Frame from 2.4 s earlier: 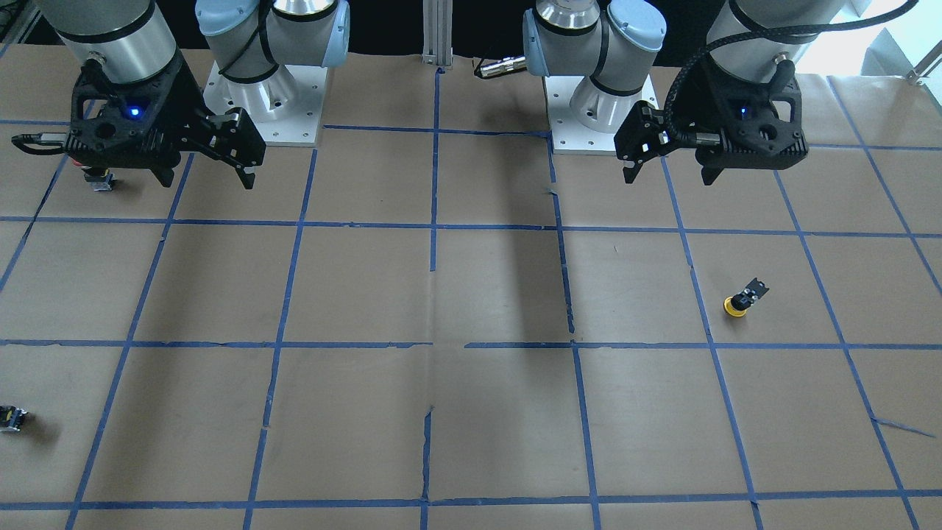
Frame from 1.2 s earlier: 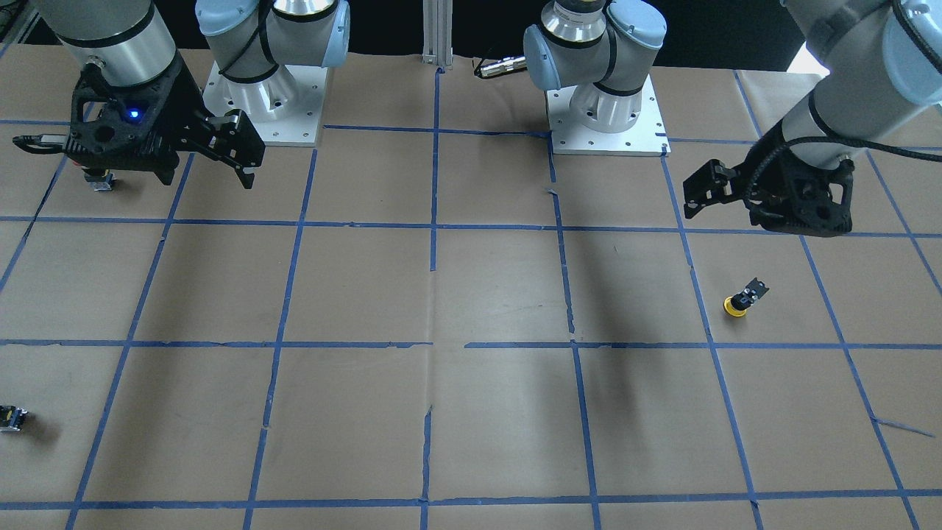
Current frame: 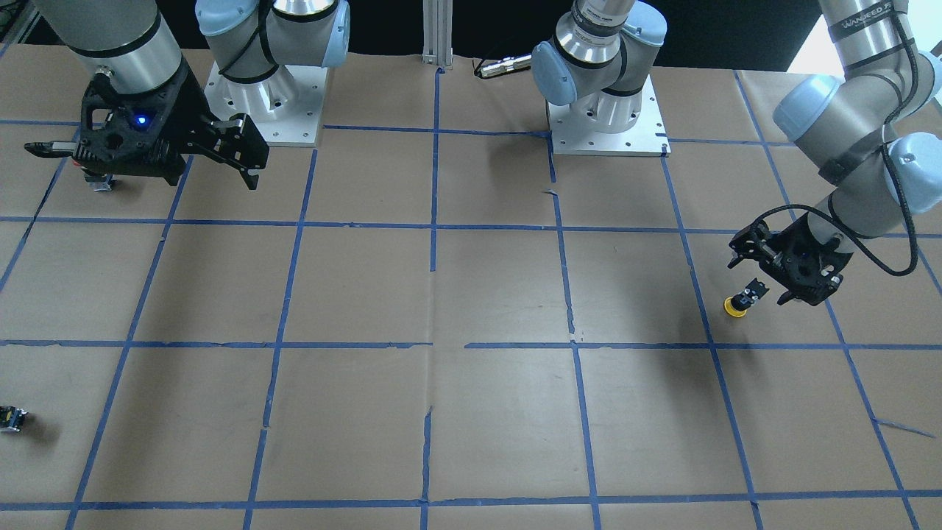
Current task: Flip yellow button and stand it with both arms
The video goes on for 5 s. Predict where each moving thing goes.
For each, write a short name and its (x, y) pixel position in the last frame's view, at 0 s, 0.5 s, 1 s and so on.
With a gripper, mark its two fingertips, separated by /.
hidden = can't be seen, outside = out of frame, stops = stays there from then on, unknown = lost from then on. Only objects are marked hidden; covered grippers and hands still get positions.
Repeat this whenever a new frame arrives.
yellow push button: (746, 297) (746, 297) (746, 297) (746, 297) (690, 277) (625, 252) (547, 217) (468, 183) (443, 173) (434, 171) (434, 171)
robot's left gripper: (778, 300)/(733, 266) (775, 310)/(736, 273) (768, 305)/(737, 272) (760, 300)/(747, 287) (729, 289)/(715, 275) (636, 250)/(624, 237) (549, 214)/(541, 200) (477, 180)/(472, 163) (451, 170)/(449, 154) stops
robot's right gripper: (252, 183)/(181, 179) (255, 184)/(185, 180) (256, 185)/(186, 182) (256, 189)/(186, 186) (258, 193)/(189, 190) (253, 212)/(189, 205) (269, 231)/(230, 210) (308, 242)/(293, 205) (369, 224)/(352, 184) (399, 215)/(383, 175) (404, 214)/(391, 171)

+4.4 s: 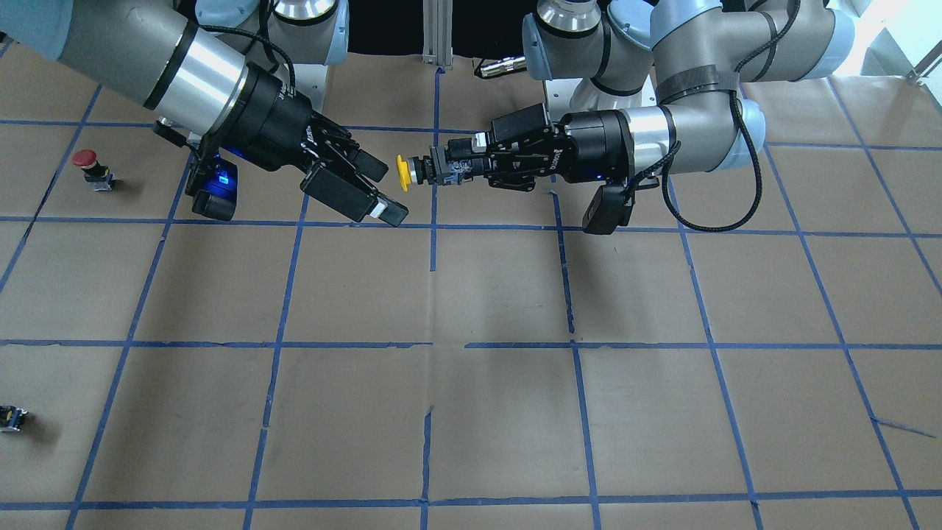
yellow push button: (434, 171) (434, 171) (434, 169) (434, 165) (434, 165) (434, 166) (426, 171) (376, 197) (327, 219) (278, 228) (229, 238)
robot's left gripper: (446, 166)/(445, 151) (446, 167)/(445, 152) (446, 165)/(446, 150) (446, 162)/(447, 146) (446, 162)/(447, 147) (446, 161)/(447, 146) (449, 166)/(450, 140) (465, 180)/(458, 139) (496, 208)/(470, 173) (527, 230)/(486, 197) (574, 235)/(519, 210)
robot's right gripper: (398, 216)/(381, 176) (405, 214)/(391, 171) (405, 217)/(393, 172) (407, 210)/(397, 164) (411, 204)/(403, 160) (416, 194)/(411, 173) (413, 195)/(409, 174) (382, 213)/(379, 192) (305, 243)/(298, 225) (261, 244)/(245, 230) (214, 255)/(194, 246)

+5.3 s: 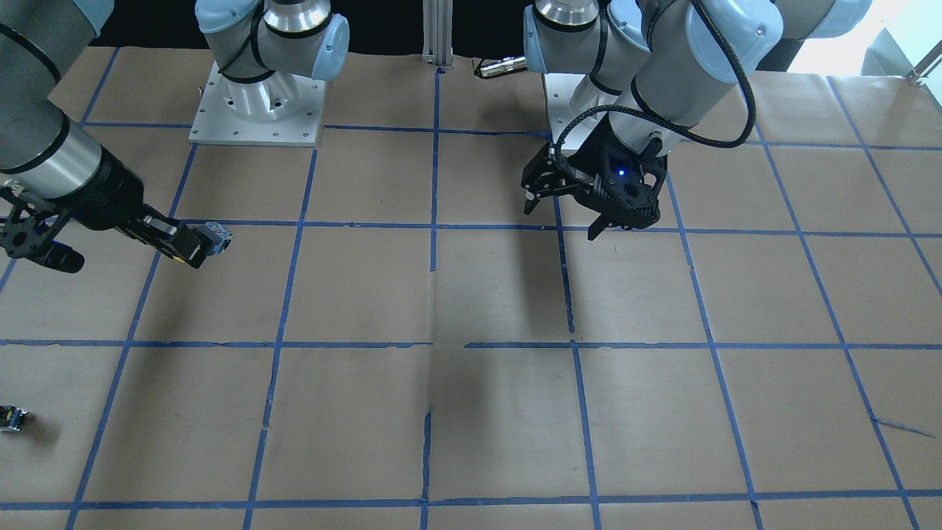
yellow push button: (203, 243) (136, 266) (80, 283) (45, 288) (31, 287) (27, 284) (36, 286) (47, 290) (51, 288) stops
robot's left gripper: (607, 233)/(546, 212) (649, 213)/(581, 196) (687, 213)/(616, 205) stops
robot's right gripper: (182, 263)/(160, 256) (126, 282)/(101, 280) (66, 298)/(37, 300) (49, 300)/(19, 301) (45, 290)/(18, 290) (32, 286)/(5, 288) (45, 287)/(18, 291) (60, 289)/(34, 294) (65, 282)/(38, 288) (68, 273)/(17, 281) (37, 279)/outside

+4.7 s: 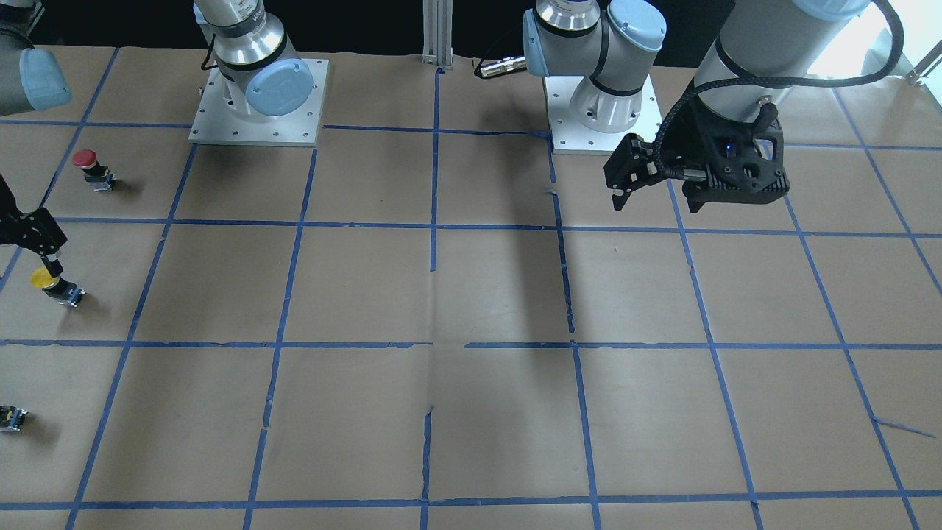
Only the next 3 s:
robot's right gripper: (57, 273)/(0, 280) (26, 285)/outside (37, 267)/outside (173, 221)/(107, 206) (255, 186)/(187, 175) stops

